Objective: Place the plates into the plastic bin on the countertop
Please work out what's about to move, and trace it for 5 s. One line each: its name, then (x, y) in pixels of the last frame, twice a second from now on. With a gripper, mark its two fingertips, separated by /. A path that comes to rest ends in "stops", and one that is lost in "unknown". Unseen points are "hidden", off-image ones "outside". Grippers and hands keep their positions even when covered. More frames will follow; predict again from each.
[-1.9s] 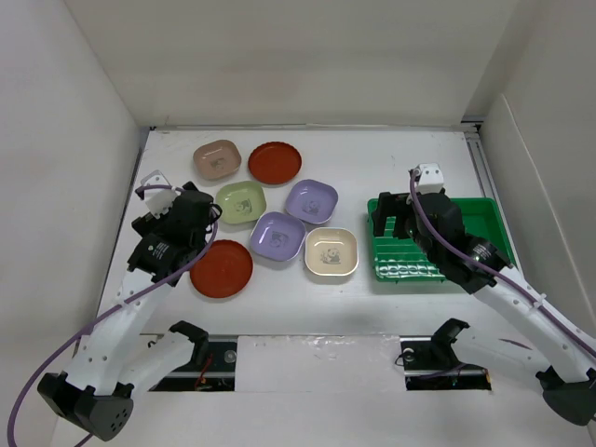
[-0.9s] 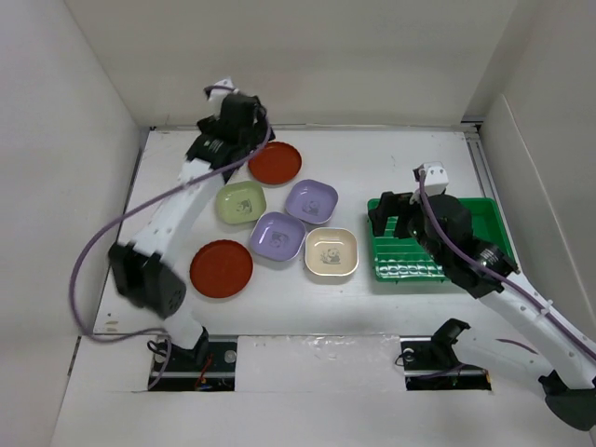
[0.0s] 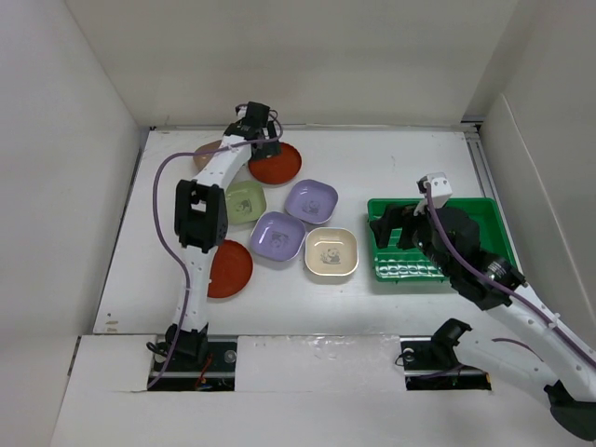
round red plate: (275, 163) (276, 163) (290, 161) (302, 130) (327, 160) (324, 182) (332, 193) (394, 209) (413, 230) (410, 244) (410, 244)
round red plate: (222, 268) (222, 268) (222, 268) (222, 268) (222, 268) (222, 268) (222, 268) (222, 268) (222, 268) (222, 269) (225, 289)
robot's left gripper: (245, 163)/(272, 155) (249, 173)/(272, 167) (267, 167)/(267, 167) (274, 141)/(274, 141) (293, 158)/(294, 158) (292, 182)/(293, 181) (291, 189)/(296, 188) (236, 197)/(266, 182) (218, 215)/(248, 194) (215, 238)/(240, 213) (222, 293)/(242, 264)
robot's right gripper: (372, 221)/(405, 214) (371, 221)/(404, 215) (373, 222)/(406, 216) (371, 219)/(403, 213) (354, 186)/(386, 181) (346, 194)/(370, 191) (358, 191)/(358, 191) (426, 223)/(426, 223) (440, 245)/(440, 245) (420, 230)/(448, 244) (387, 219)/(417, 220)

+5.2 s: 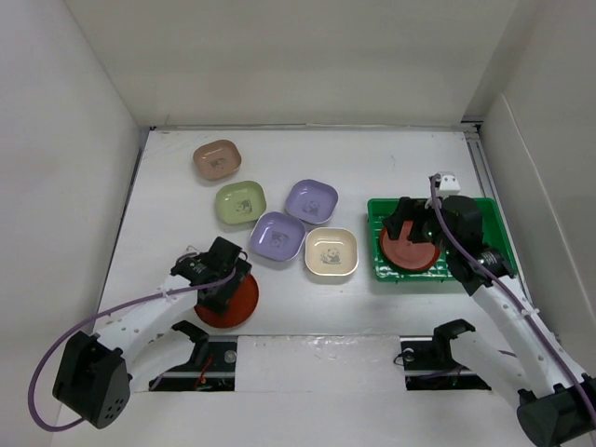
round red plate: (226, 298) (227, 302) (226, 300) (217, 292) (204, 269) (222, 217) (236, 195) (246, 185) (243, 183) (241, 181) (283, 177)
robot's left gripper: (228, 302)/(246, 273) (225, 298)/(243, 269) (222, 286)/(235, 265) (220, 264)/(220, 263) (217, 238)/(217, 237) (242, 201)/(243, 201) (250, 164)/(251, 163) (255, 164)/(256, 164) (253, 164)/(254, 163) (251, 164)/(252, 163) (245, 166)/(260, 154)
robot's right gripper: (384, 219)/(414, 218) (381, 218)/(411, 215) (380, 218)/(409, 214) (380, 218)/(409, 214) (366, 222)/(391, 213) (350, 214)/(375, 203) (304, 226)/(324, 209) (256, 211)/(275, 193) (246, 200)/(264, 189) (252, 191)/(258, 188) (260, 194)/(266, 191)

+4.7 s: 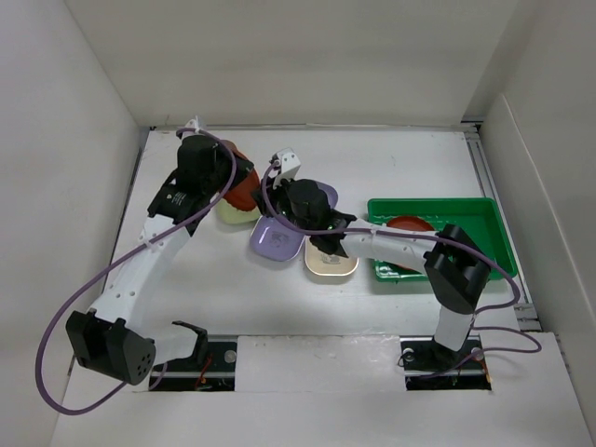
round red plate: (240, 180) (315, 176) (416, 182) (423, 221) (415, 232) (412, 238) stops
robot's left gripper: (251, 164)/(252, 163) (238, 167)/(264, 148) (226, 175)/(254, 157) (235, 188)/(264, 173) (235, 192)/(264, 178) (236, 193)/(264, 179) (237, 192)/(265, 178) (231, 212)/(259, 196) (234, 233)/(260, 218) (224, 238)/(249, 220) (221, 245)/(248, 227)
robot's right gripper: (253, 190)/(258, 187) (274, 192)/(280, 190) (414, 199)/(420, 201) (432, 233)/(437, 236) (420, 245)/(425, 248) (414, 244)/(431, 252) (412, 244)/(435, 256) (411, 202)/(443, 207) (329, 185)/(361, 171) (329, 210)/(352, 203) (325, 193)/(341, 190)

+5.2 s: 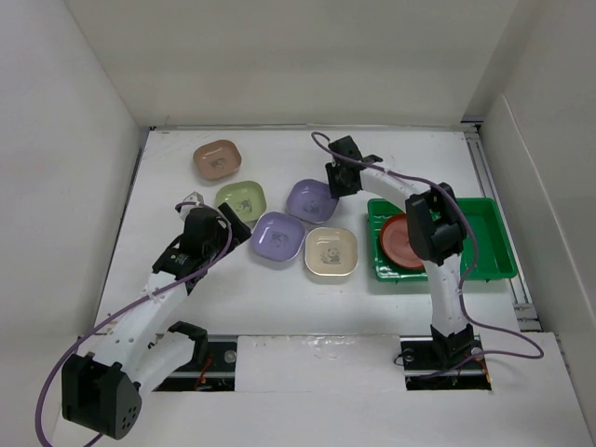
square purple plate: (313, 202) (320, 182) (388, 175) (412, 218) (413, 232) (412, 241) stops
square cream plate: (332, 252) (332, 252) (332, 252) (332, 252) (332, 252) (332, 252) (332, 252) (331, 251) (329, 245) (337, 228) (391, 211)
robot's right gripper: (334, 196)/(342, 194) (345, 176)/(345, 176) (416, 176)/(416, 176) (448, 229)/(448, 230) (428, 226)/(456, 240) (362, 214)/(392, 210) (341, 233)/(366, 226) (342, 238)/(360, 233) (345, 231)/(347, 230) (356, 218)/(357, 218) (436, 219)/(437, 219)

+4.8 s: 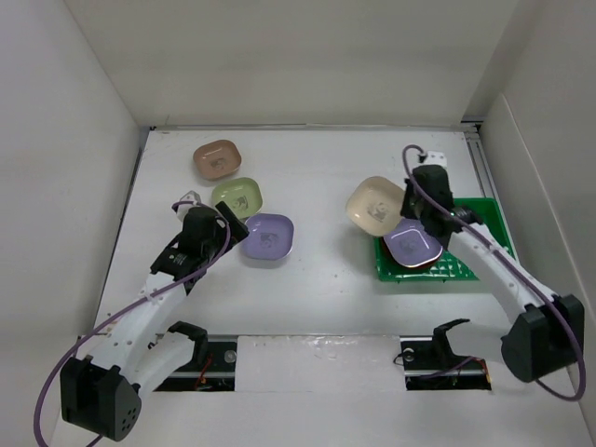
square cream plate: (376, 206) (416, 220) (413, 240) (413, 240) (413, 240) (413, 240) (413, 240) (413, 240) hidden hidden hidden
square purple plate: (268, 237) (268, 237) (268, 237) (268, 237) (274, 236) (316, 227) (388, 226) (417, 236) (413, 240) stops
square green plate: (237, 199) (237, 199) (237, 199) (237, 199) (237, 199) (237, 199) (237, 199) (237, 199) (237, 199) (237, 199) (251, 198)
robot's left gripper: (218, 245)/(245, 227) (220, 243)/(247, 225) (220, 243)/(247, 225) (204, 235)/(229, 212) (201, 231)/(225, 206) (202, 232)/(226, 207) (209, 231)/(233, 208) (211, 230)/(235, 208) (213, 231)/(238, 209) (211, 228)/(232, 206) (229, 213)/(230, 213)
robot's right gripper: (405, 203)/(406, 204) (451, 227)/(452, 227) (433, 218)/(463, 231) (318, 217)/(347, 210) (292, 231)/(309, 226) (318, 227)/(318, 227) (422, 212)/(422, 212) (442, 238)/(453, 246) (418, 215)/(446, 229) (360, 226)/(389, 224) (356, 225)/(385, 219)

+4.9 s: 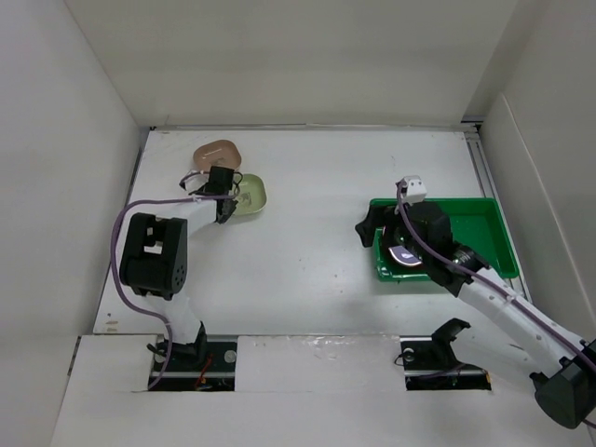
square green plate: (242, 195) (293, 212) (316, 216) (380, 216) (414, 230) (414, 239) stops
square brown plate: (217, 159) (217, 159) (217, 159) (217, 159) (217, 159) (217, 159) (217, 159) (249, 168) (305, 188) (338, 197) (387, 205)
robot's left gripper: (226, 213)/(227, 212) (275, 228)/(277, 228) (288, 222)/(289, 221) (268, 216)/(300, 201) (252, 212)/(284, 196) (221, 194)/(246, 172) (200, 181)/(217, 159) (215, 177)/(215, 176) (291, 192)/(292, 191) (297, 208)/(302, 207) (273, 213)/(308, 202)
robot's right gripper: (357, 225)/(386, 220) (339, 215)/(367, 208) (335, 213)/(339, 212) (406, 209)/(406, 209) (434, 232)/(448, 242) (428, 214)/(455, 228) (401, 220)/(427, 222) (392, 217)/(417, 214) (349, 201)/(376, 195) (352, 196)/(352, 196) (428, 196)/(428, 196)

